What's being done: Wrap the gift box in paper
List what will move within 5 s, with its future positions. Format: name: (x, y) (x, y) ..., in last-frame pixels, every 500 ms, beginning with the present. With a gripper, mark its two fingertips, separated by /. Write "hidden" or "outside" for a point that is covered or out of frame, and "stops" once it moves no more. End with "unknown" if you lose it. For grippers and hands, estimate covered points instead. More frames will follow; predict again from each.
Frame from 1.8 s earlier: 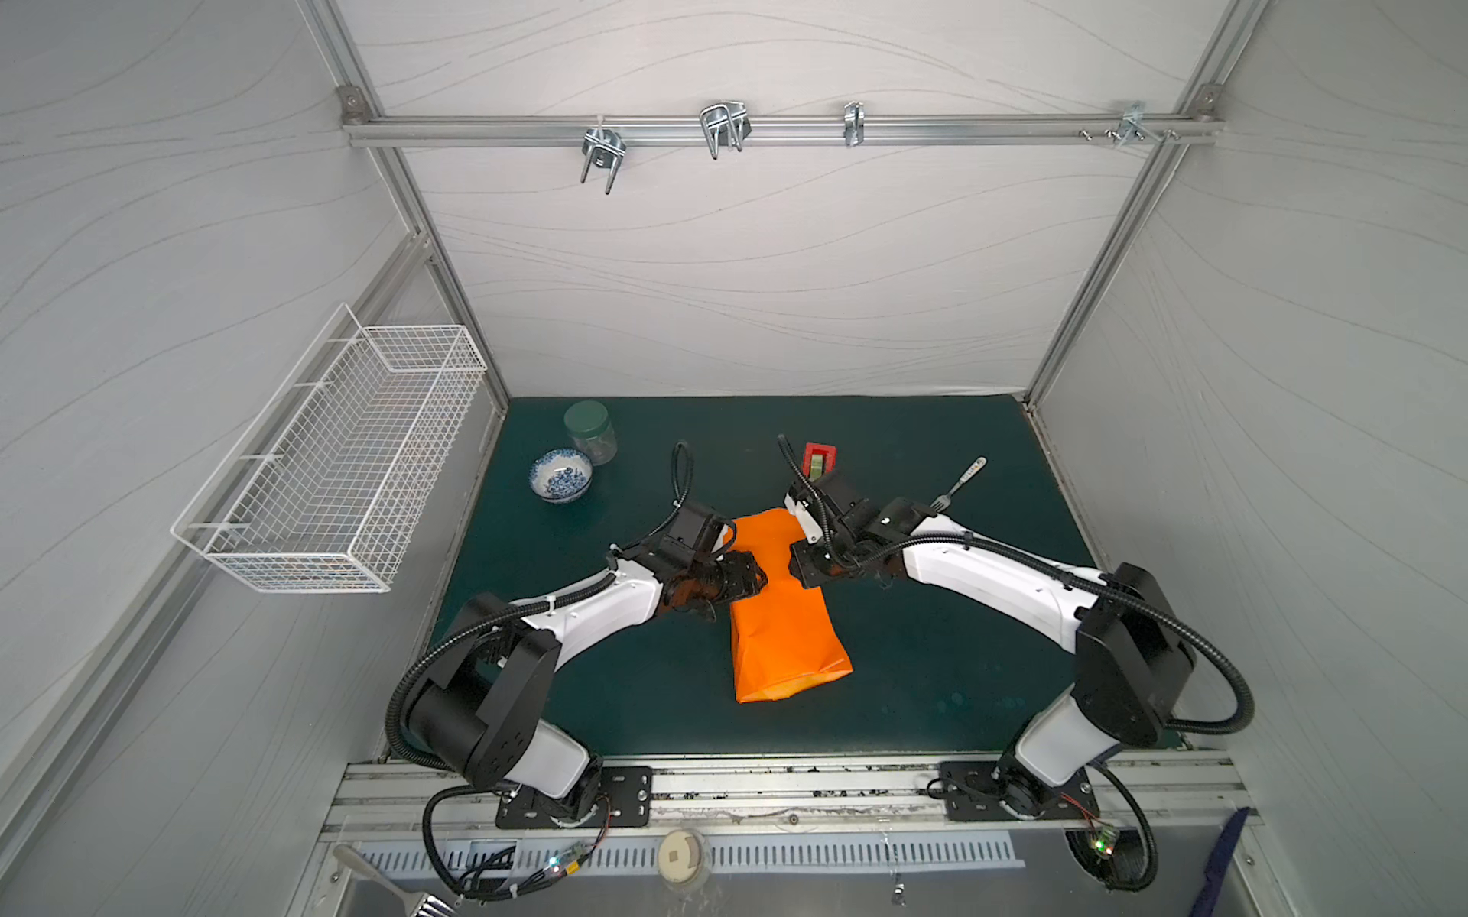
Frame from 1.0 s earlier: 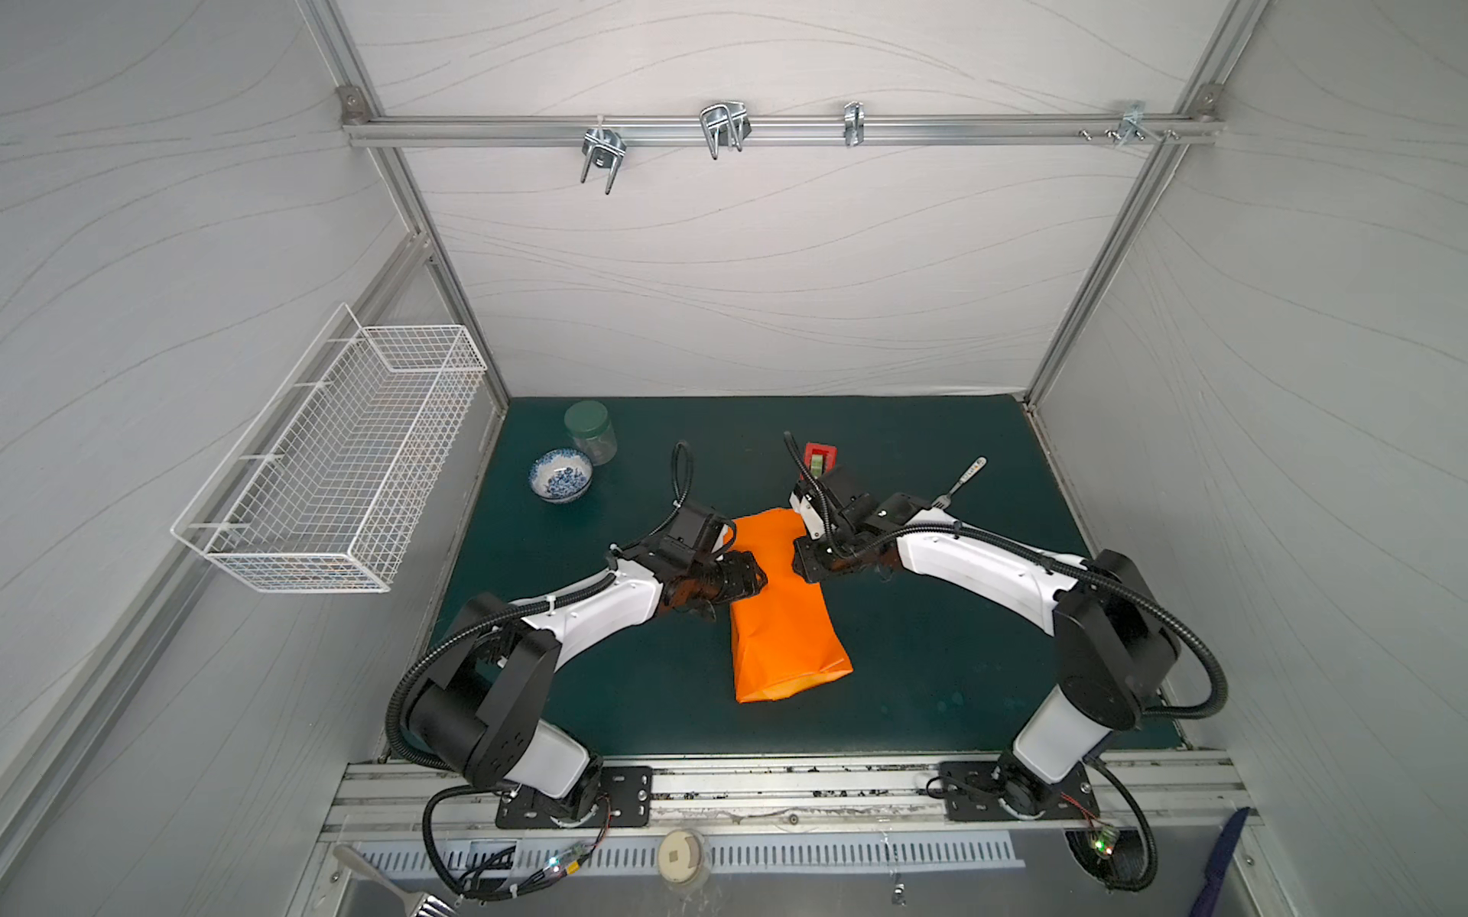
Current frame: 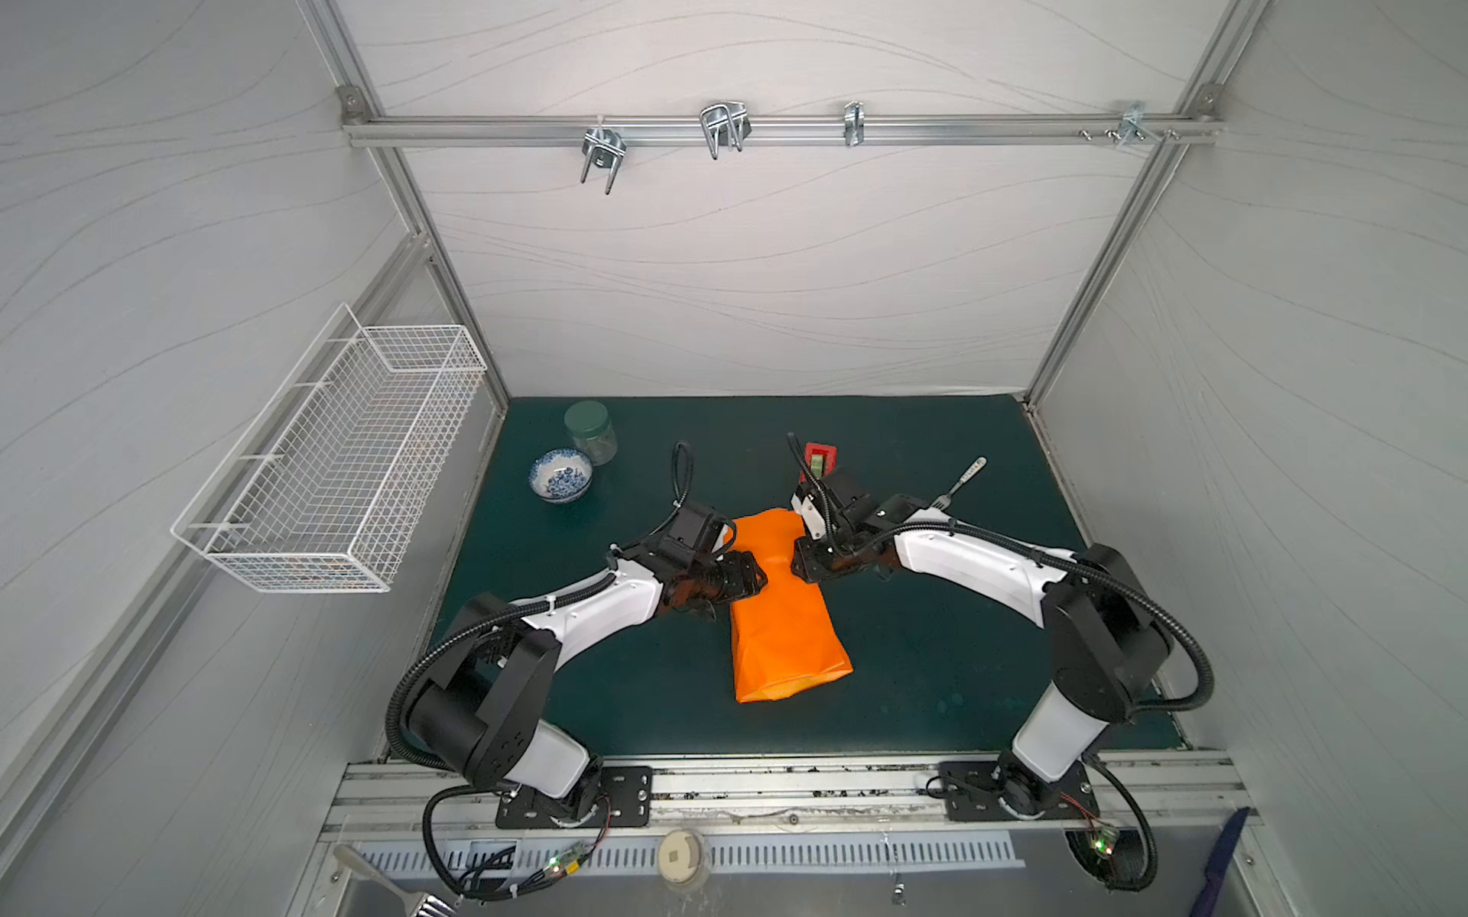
gift box in orange wrapping paper: (780, 603) (780, 603) (780, 603) (780, 603) (773, 603) (762, 603) (751, 603) (750, 603) (753, 592) (756, 578) (757, 573)
left gripper: (766, 585)/(764, 573) (766, 585)/(764, 573) (766, 585)/(764, 573) (766, 585)/(764, 573) (761, 581)/(758, 569) (752, 575)/(749, 564) (744, 569)/(740, 558) (741, 575)/(738, 565) (744, 575)/(740, 566) (736, 579)/(735, 569) (740, 630)/(740, 619)
right gripper: (796, 573)/(791, 564) (791, 573)/(789, 564) (784, 570)/(783, 561) (777, 567)/(777, 558) (771, 577)/(771, 568) (766, 594)/(766, 584) (760, 610)/(760, 601) (766, 592)/(766, 585) (756, 559)/(756, 552) (776, 578)/(776, 569) (783, 625)/(785, 616)

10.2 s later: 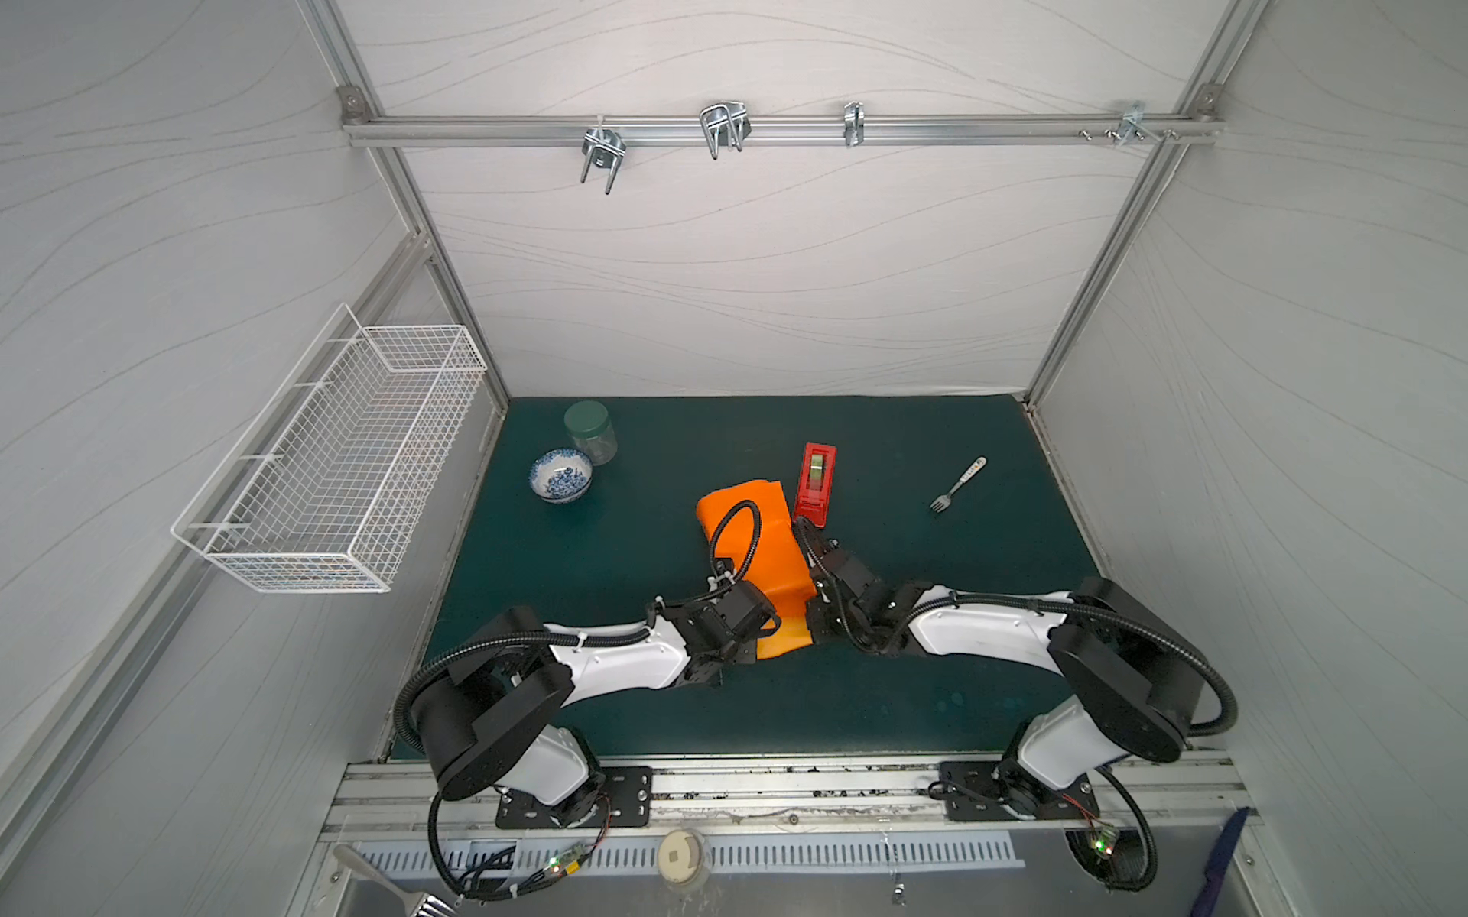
left gripper: (757, 649)/(764, 633) (757, 649)/(764, 633) (756, 649)/(763, 633) (755, 649)/(762, 633) (754, 650)/(761, 634) (753, 651)/(759, 635) (750, 657)/(757, 641) (754, 654)/(761, 638) (749, 649)/(754, 632) (737, 616)/(737, 595) (750, 591)/(748, 571)

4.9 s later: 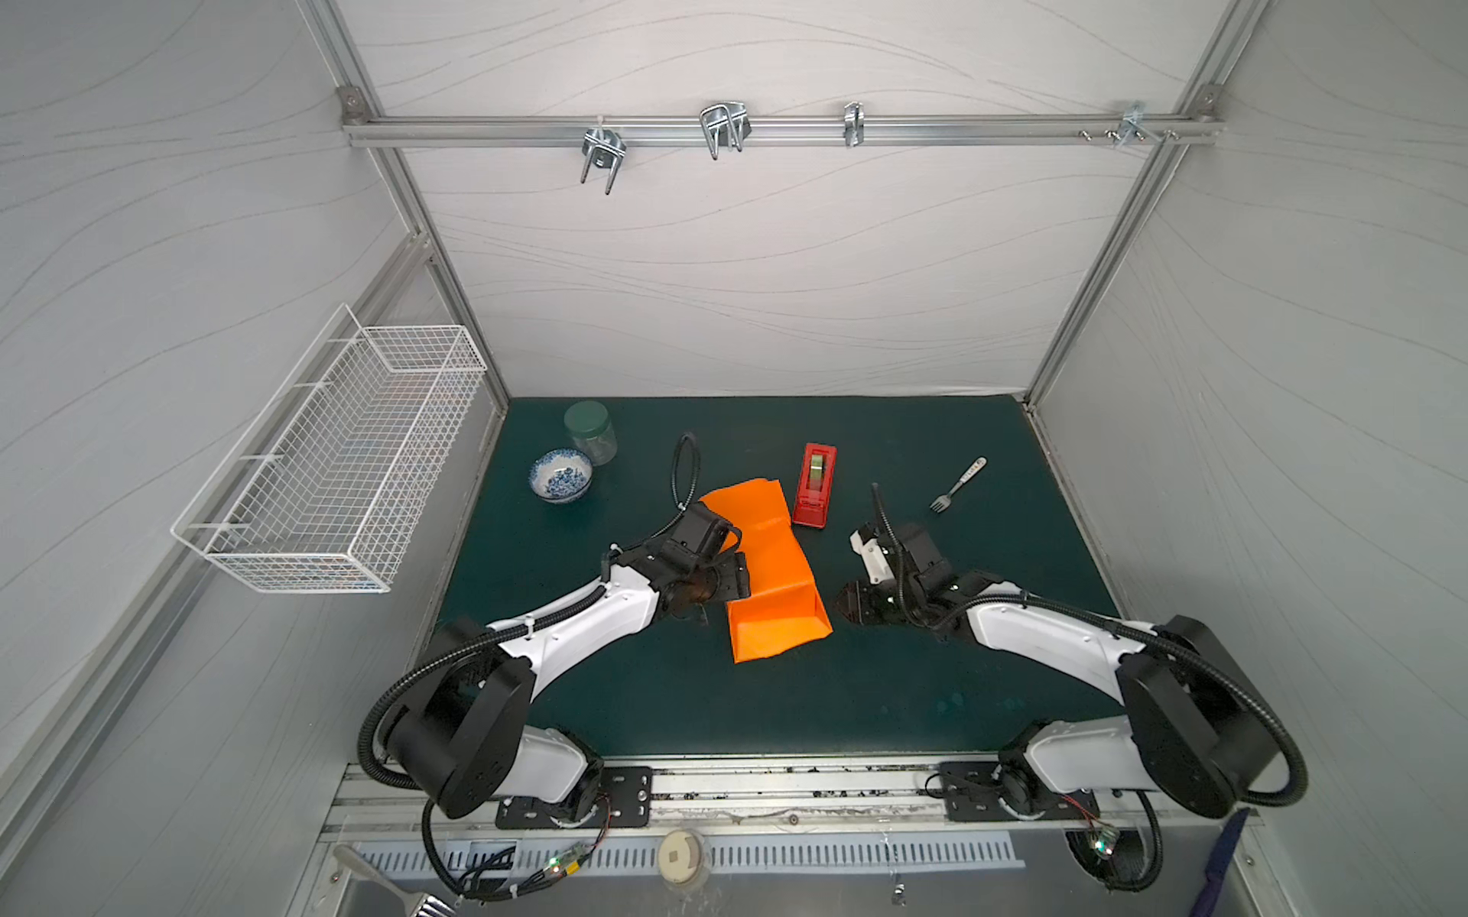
right gripper: (837, 608)/(837, 596) (817, 614)/(817, 604) (834, 608)/(834, 597) (829, 611)/(829, 600) (818, 614)/(819, 602) (806, 612)/(809, 600) stops

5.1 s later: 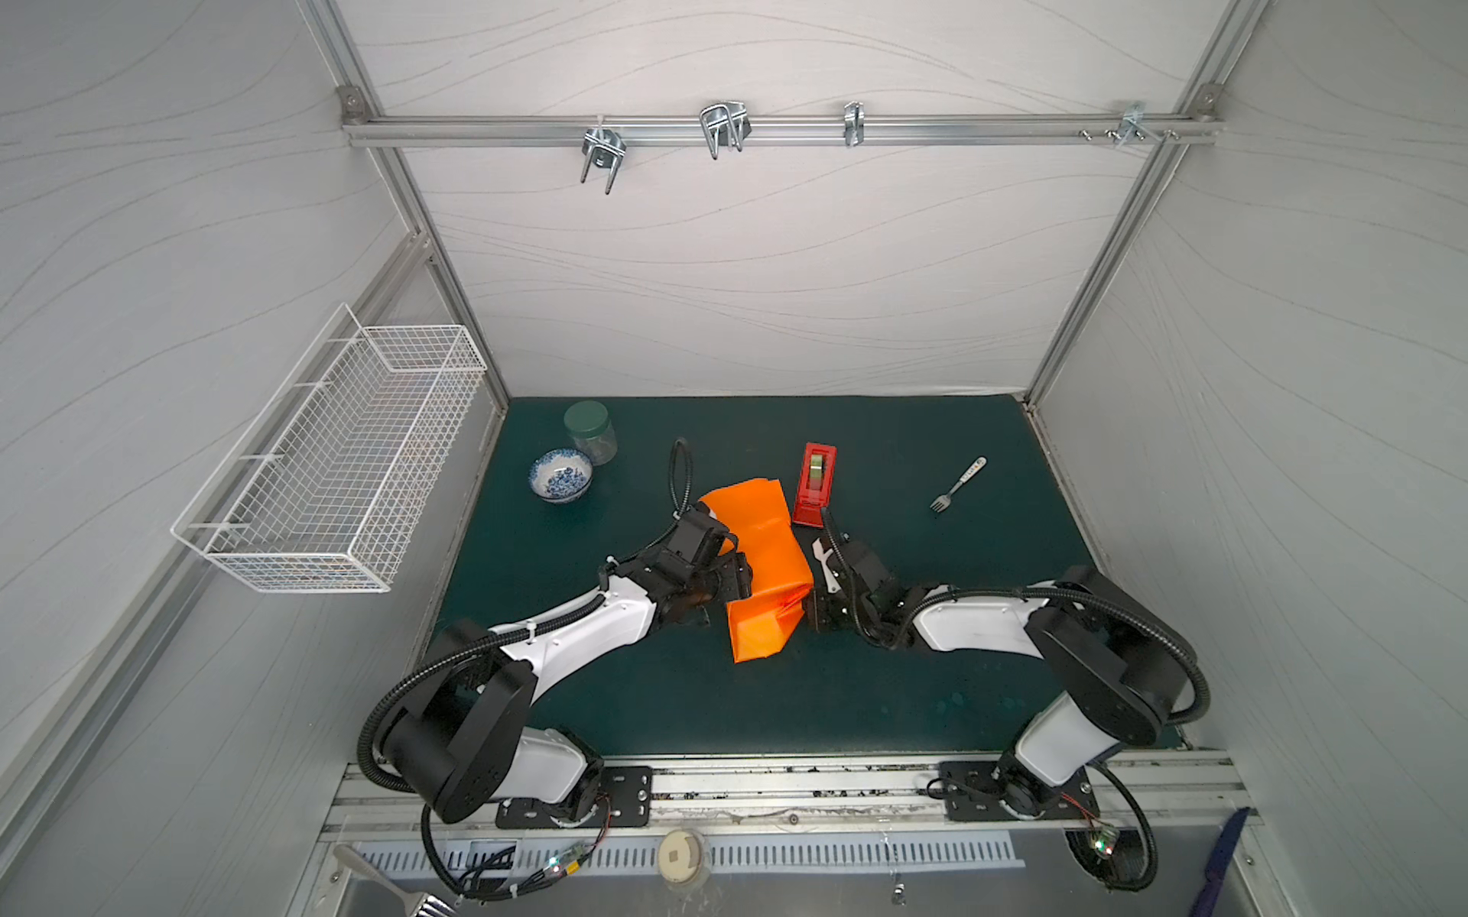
right gripper: (803, 610)/(805, 598) (803, 612)/(805, 600) (803, 614)/(805, 603) (798, 614)/(800, 603) (795, 621)/(797, 610) (794, 629)/(796, 618) (795, 634)/(796, 623) (796, 640)/(796, 628) (800, 626)/(802, 615) (801, 614)/(803, 603) (803, 610)/(805, 599)

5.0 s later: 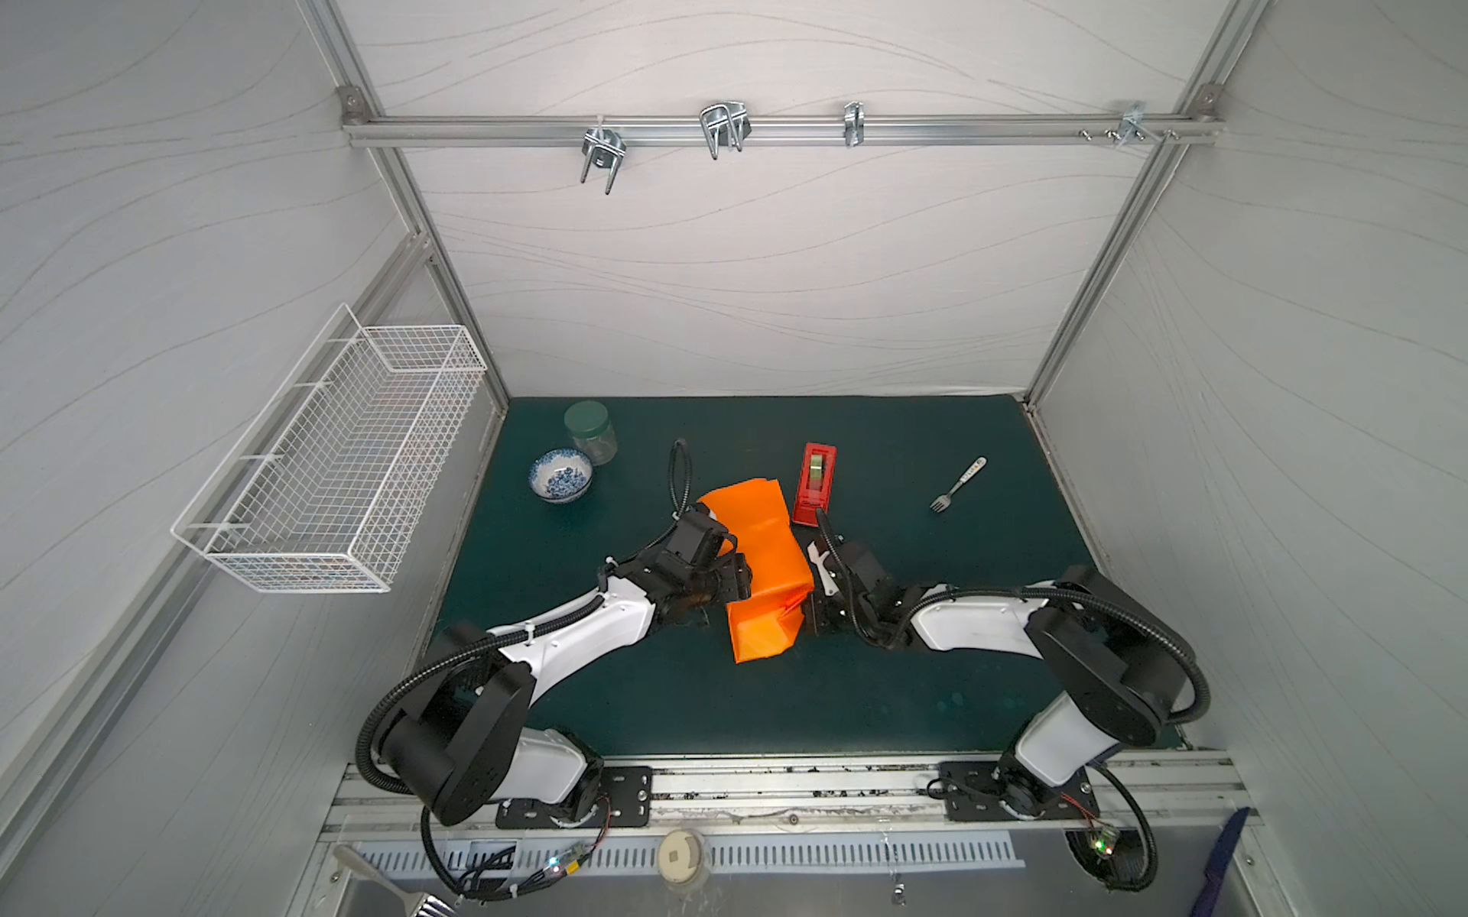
left gripper: (750, 591)/(750, 571) (750, 591)/(750, 571) (750, 591)/(750, 571) (750, 591)/(750, 571) (750, 591)/(750, 571) (750, 591)/(750, 571) (737, 603)/(737, 582) (720, 618)/(718, 597) (702, 633)/(700, 613) (706, 666)/(706, 646) (712, 663)/(712, 644)
right gripper: (803, 610)/(805, 598) (803, 617)/(805, 605) (794, 633)/(796, 623) (791, 646)/(794, 635) (793, 640)/(795, 629) (797, 627)/(799, 616) (805, 621)/(807, 609) (814, 618)/(815, 605) (823, 615)/(824, 602) (798, 606)/(801, 597) (787, 597)/(789, 588)

